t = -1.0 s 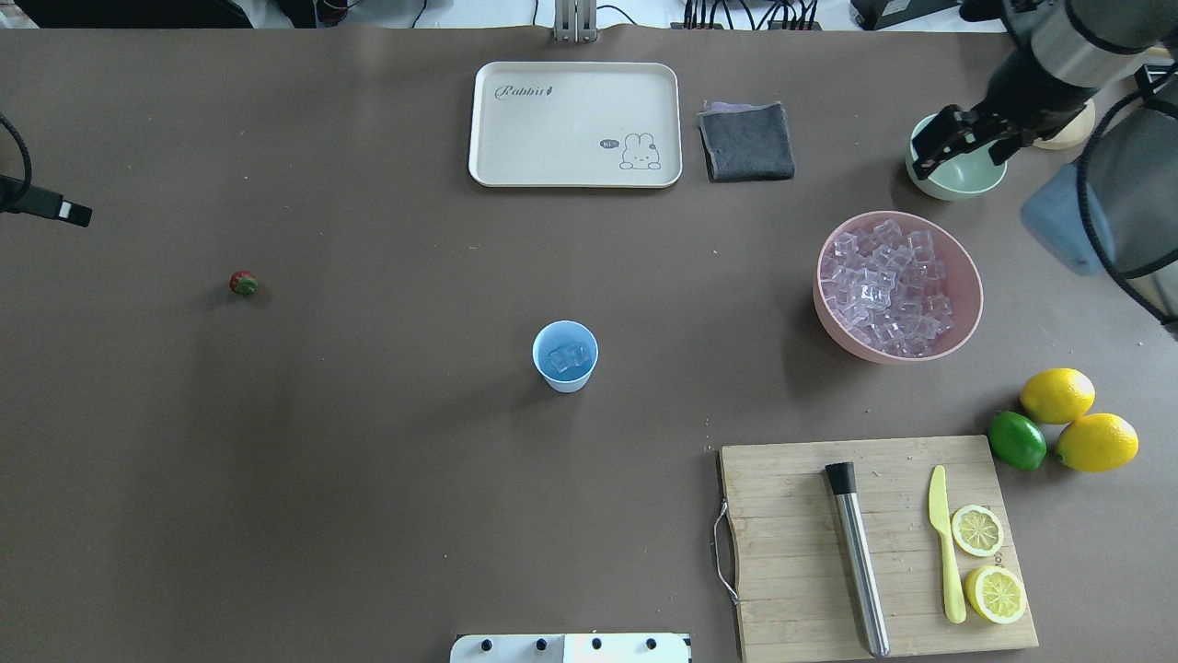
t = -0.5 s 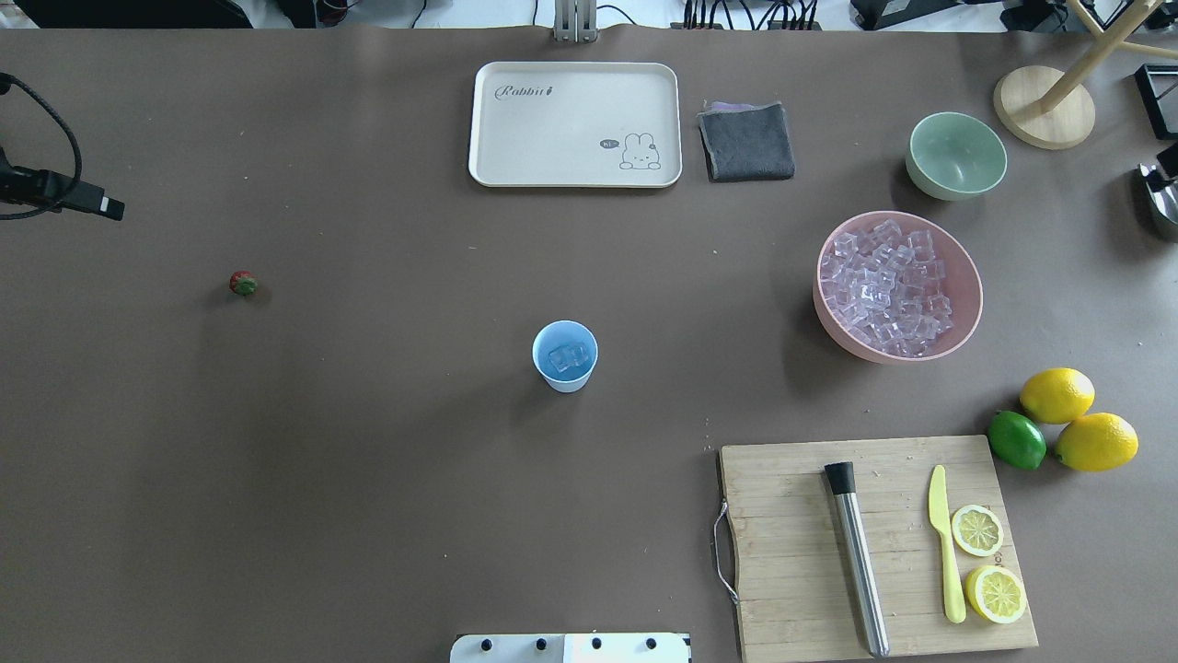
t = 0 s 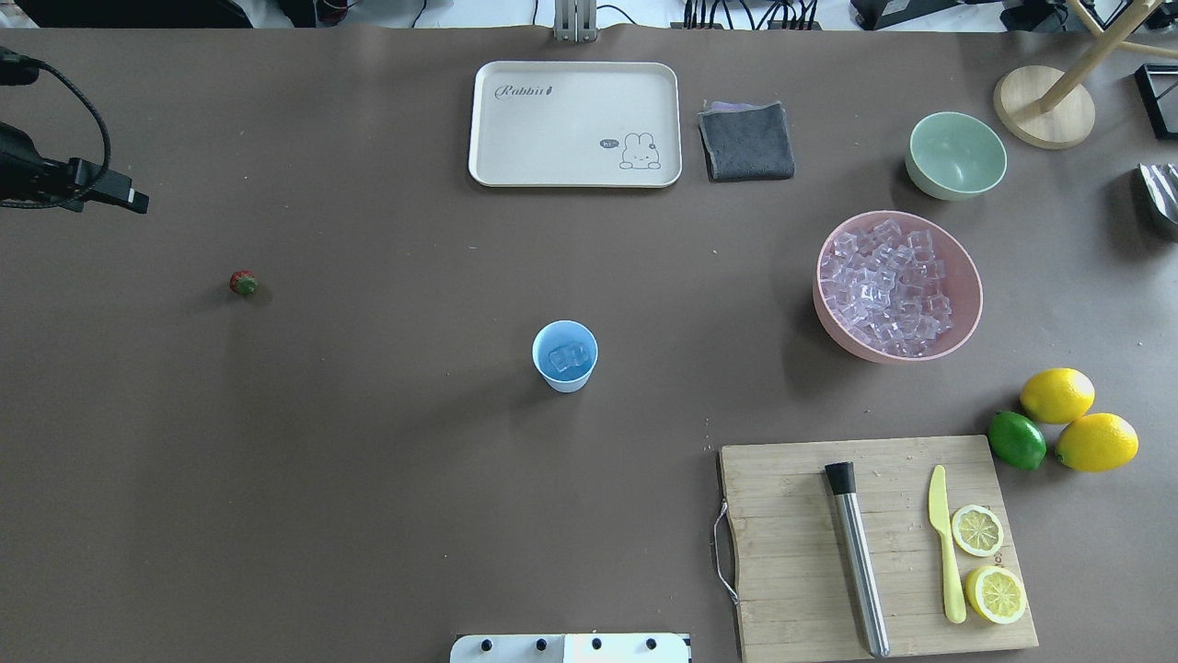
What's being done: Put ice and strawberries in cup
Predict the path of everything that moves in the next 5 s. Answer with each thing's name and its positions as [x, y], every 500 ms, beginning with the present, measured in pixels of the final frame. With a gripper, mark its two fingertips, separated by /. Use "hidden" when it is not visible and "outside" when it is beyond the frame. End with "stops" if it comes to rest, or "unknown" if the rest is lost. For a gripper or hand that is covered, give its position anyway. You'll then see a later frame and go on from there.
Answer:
red strawberry: [243, 284] [243, 284] [243, 284] [243, 284] [243, 284] [255, 278] [269, 271] [369, 266] [485, 312] [522, 340] [559, 367]
robot's left gripper: [103, 216]/[163, 219] [181, 257]/[243, 260] [200, 263]/[260, 268] [212, 268]/[264, 274] [222, 282]/[271, 288] [226, 287]/[265, 292] [261, 275]/[283, 276] [369, 272]/[391, 268] [479, 323]/[500, 317] [544, 347]/[565, 340] [541, 348]/[577, 337]

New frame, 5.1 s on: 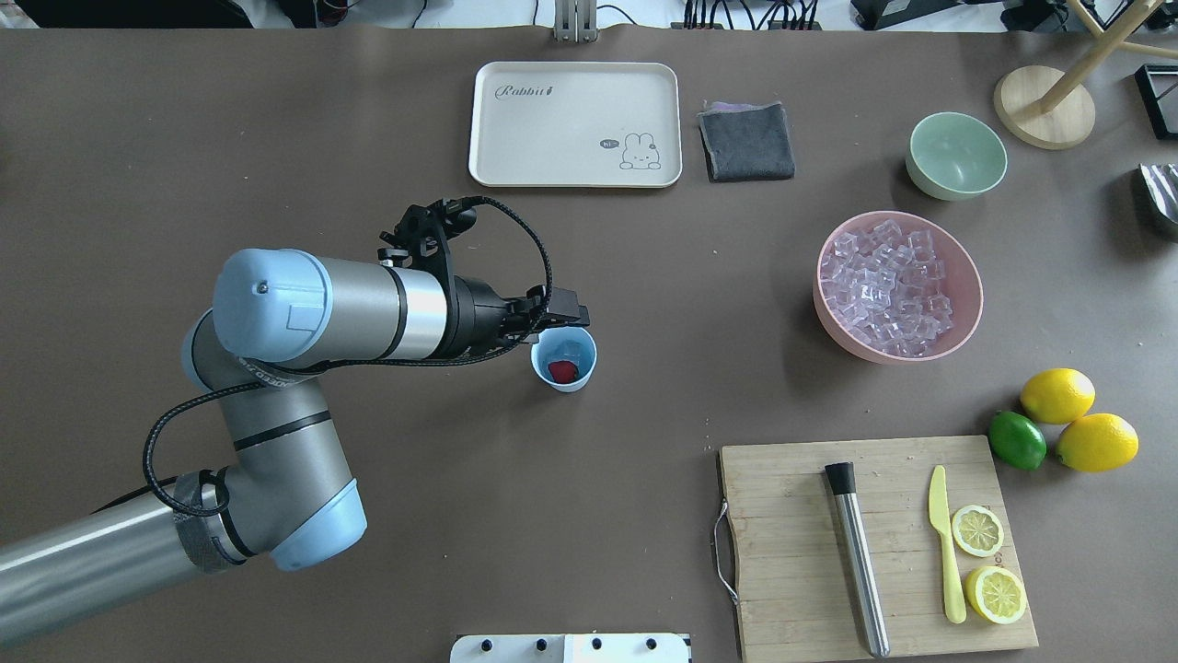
robot's left gripper: [539, 348]/[578, 336] [488, 333]/[546, 314] [296, 269]/[353, 259] [96, 209]/[158, 203] outside outside outside stops

